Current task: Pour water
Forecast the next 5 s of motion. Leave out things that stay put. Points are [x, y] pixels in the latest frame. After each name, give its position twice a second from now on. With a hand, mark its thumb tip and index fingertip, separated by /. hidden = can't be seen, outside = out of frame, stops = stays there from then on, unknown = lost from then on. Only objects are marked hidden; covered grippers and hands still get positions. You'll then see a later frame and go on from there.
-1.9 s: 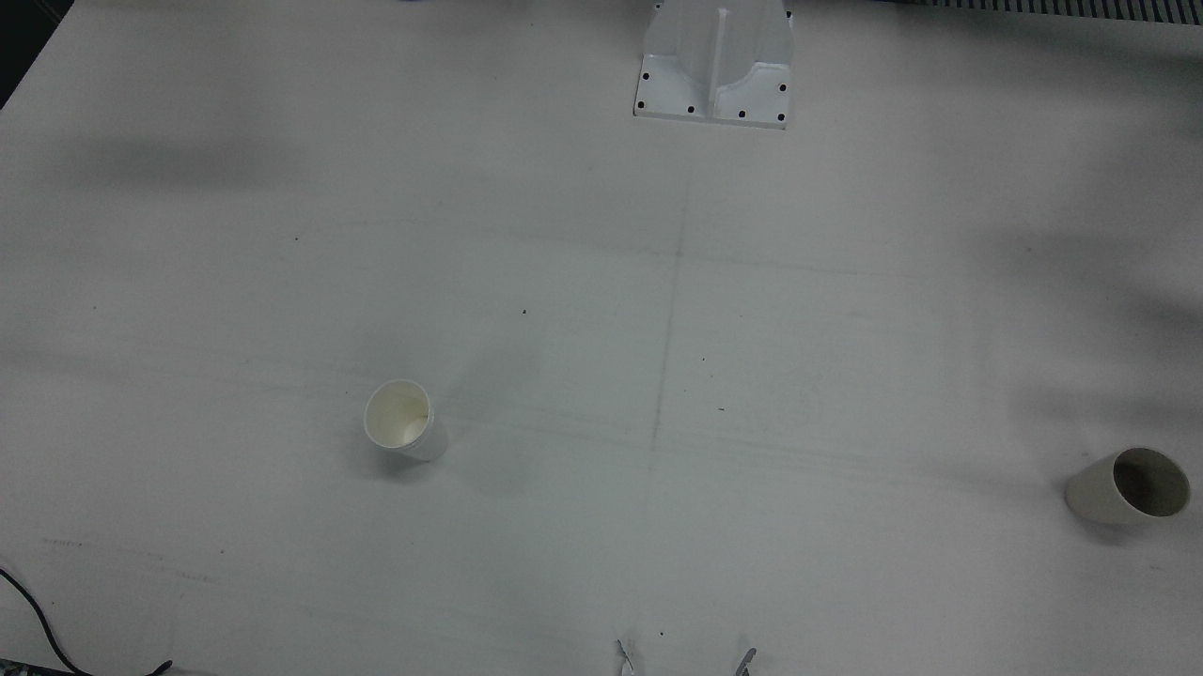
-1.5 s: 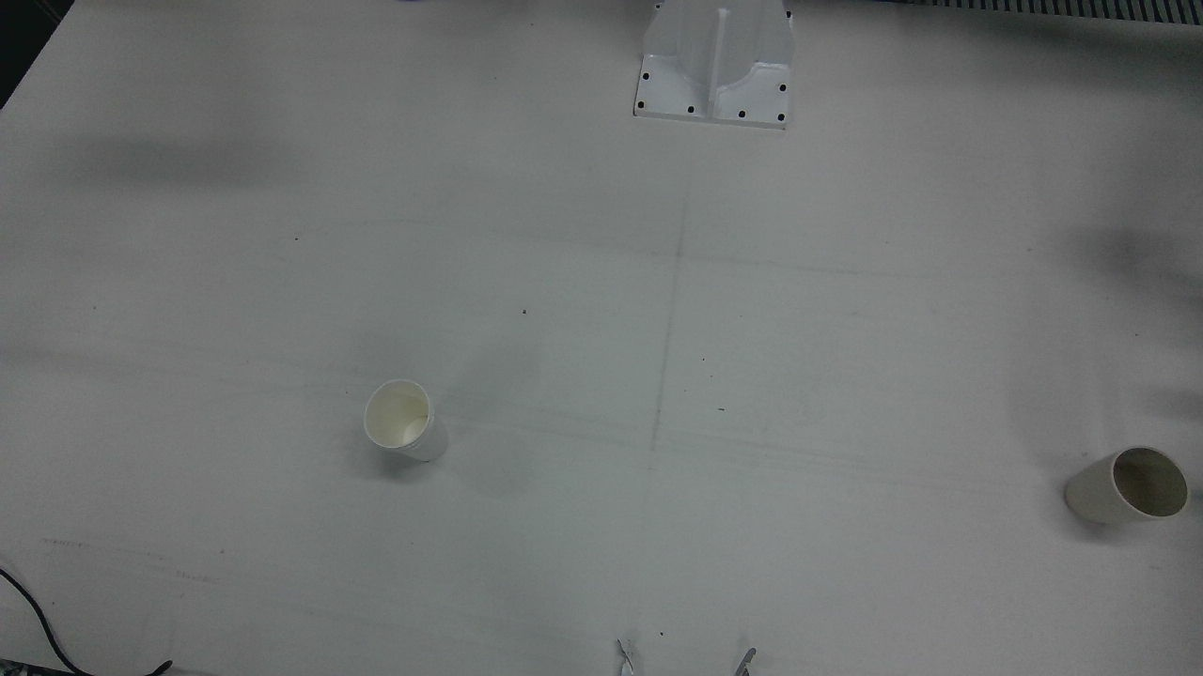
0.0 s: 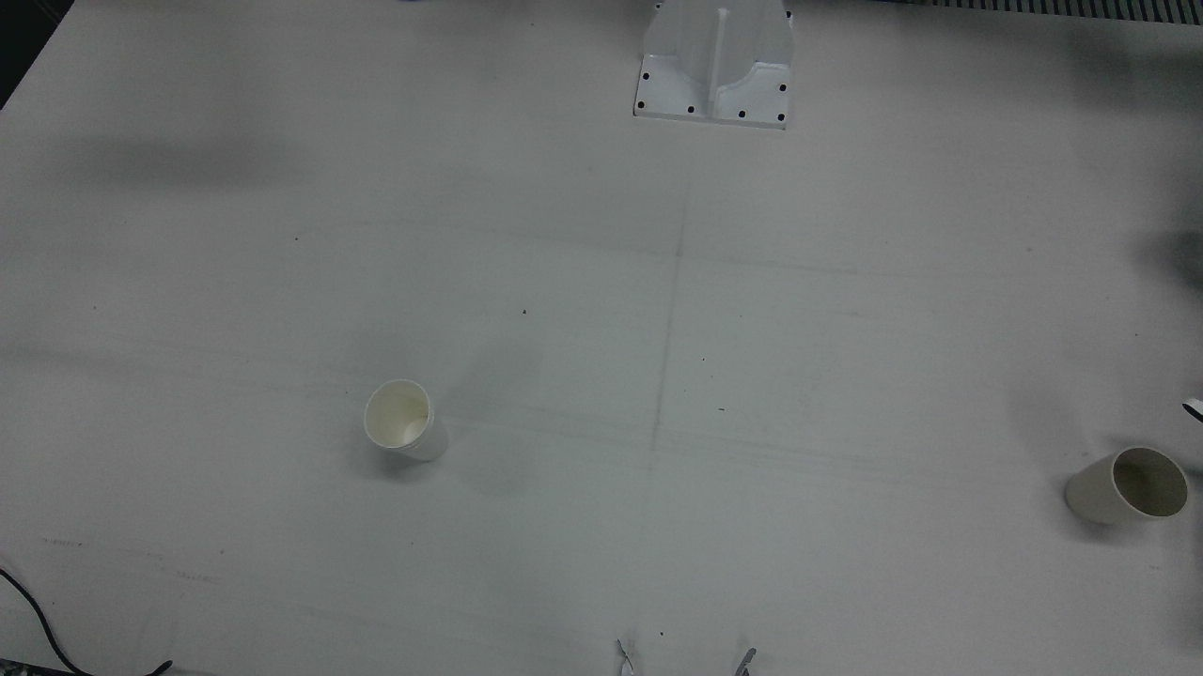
gray-beige cup: [1126, 488] [1126, 488] [1125, 488] [1125, 488] [1125, 489] [1129, 489] [1134, 486] [1141, 475] [1148, 463] [1154, 458] [1160, 459]
left robot hand: outside outside outside outside outside outside outside outside [254, 295]/[122, 436] [280, 318]/[156, 454] [325, 349]/[212, 477]
right robot hand: [1184, 402]/[1201, 561] [1150, 399]/[1195, 560] [1123, 406]/[1161, 558] [1098, 415]/[1124, 557] [1083, 427]/[1101, 549] [1084, 444]/[1103, 530] [1088, 452]/[1110, 513] [1099, 438]/[1124, 504] [1110, 424]/[1139, 494] [1120, 419]/[1150, 490] [1128, 420]/[1156, 491]

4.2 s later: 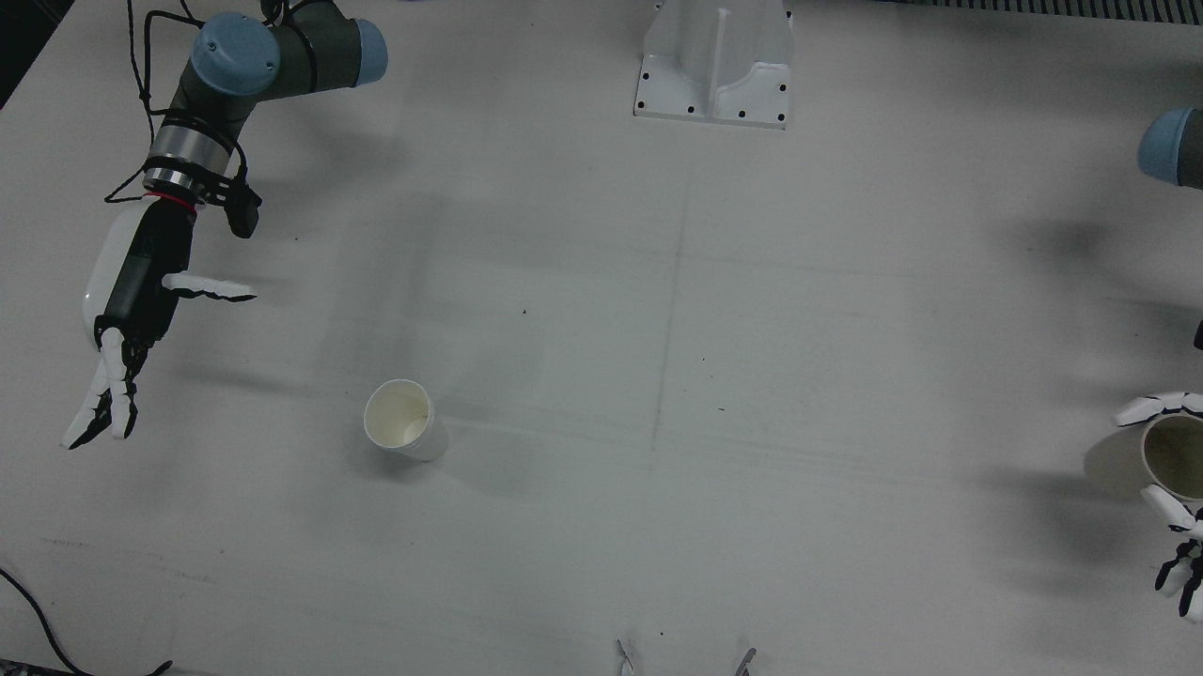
white paper cup: [404, 421] [404, 421] [404, 421] [404, 421] [404, 421] [413, 419] [426, 416] [416, 402] [392, 381] [375, 347] [395, 237]
gray-beige cup: [1150, 458] [1157, 458] [1162, 459] [1164, 460] [1164, 462] [1169, 459] [1177, 454] [1137, 453] [1070, 453] [989, 442] [823, 365]
left robot hand: [254, 295]/[122, 436] [298, 335]/[179, 466] [345, 348]/[235, 477] [385, 350]/[280, 479] [398, 359]/[293, 484] [433, 367]/[348, 479] [478, 375]/[422, 468] [480, 370]/[418, 452] [456, 359]/[369, 434] [434, 332]/[332, 405] [418, 206]/[368, 305]
right robot hand: [1115, 419]/[1145, 490] [1124, 419]/[1153, 490] [1129, 421]/[1157, 492] [1130, 425]/[1159, 494] [1130, 426]/[1162, 495] [1137, 423]/[1170, 493] [1148, 419]/[1181, 490] [1106, 414]/[1134, 486] [1034, 408]/[1054, 483] [950, 393]/[961, 469] [791, 318]/[786, 385]

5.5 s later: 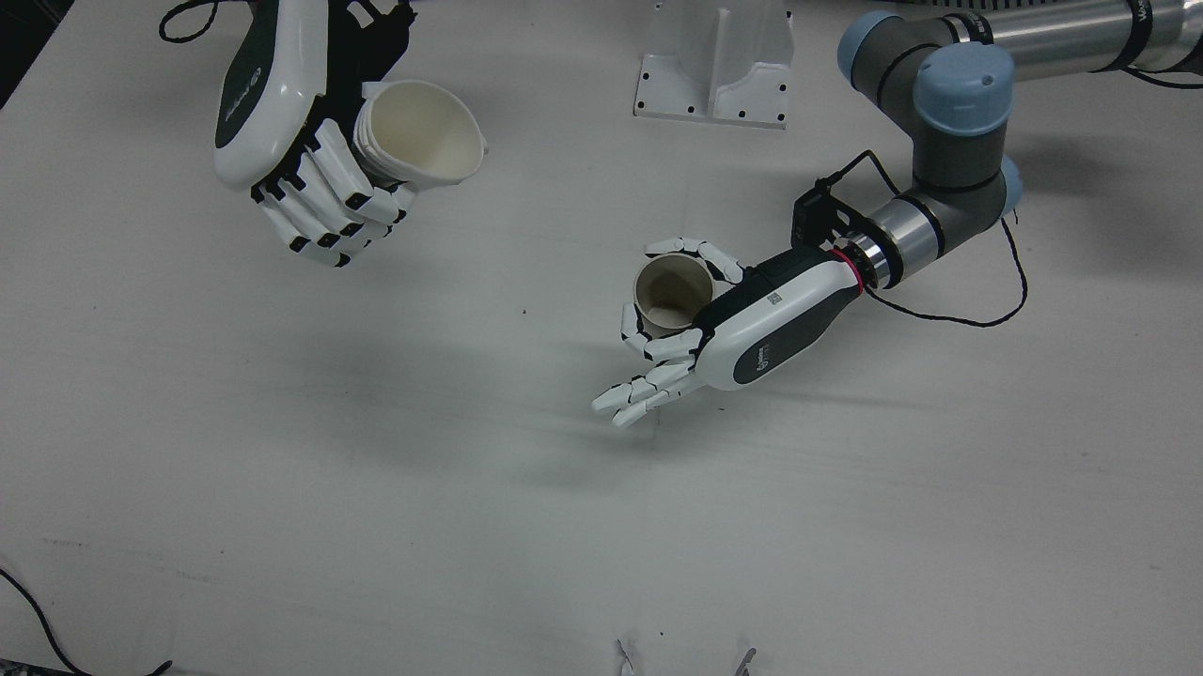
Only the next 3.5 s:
white paper cup: [414, 137] [464, 168] [488, 198] [393, 226] [253, 228] [201, 231] [196, 237] [192, 242]
gray-beige cup: [673, 295] [648, 274] [642, 270] [717, 339] [863, 424] [992, 485] [1106, 533] [1199, 573]
left robot hand: [404, 92]/[400, 214] [467, 124]/[457, 242] [507, 157]/[483, 270] [442, 194]/[372, 301] [333, 224]/[223, 303] [289, 236]/[171, 305] [281, 242]/[168, 309] [274, 246]/[165, 312]
right robot hand: [647, 250]/[628, 308] [623, 230]/[602, 285] [615, 226]/[595, 280] [680, 289]/[672, 354] [816, 378]/[824, 451] outside outside outside

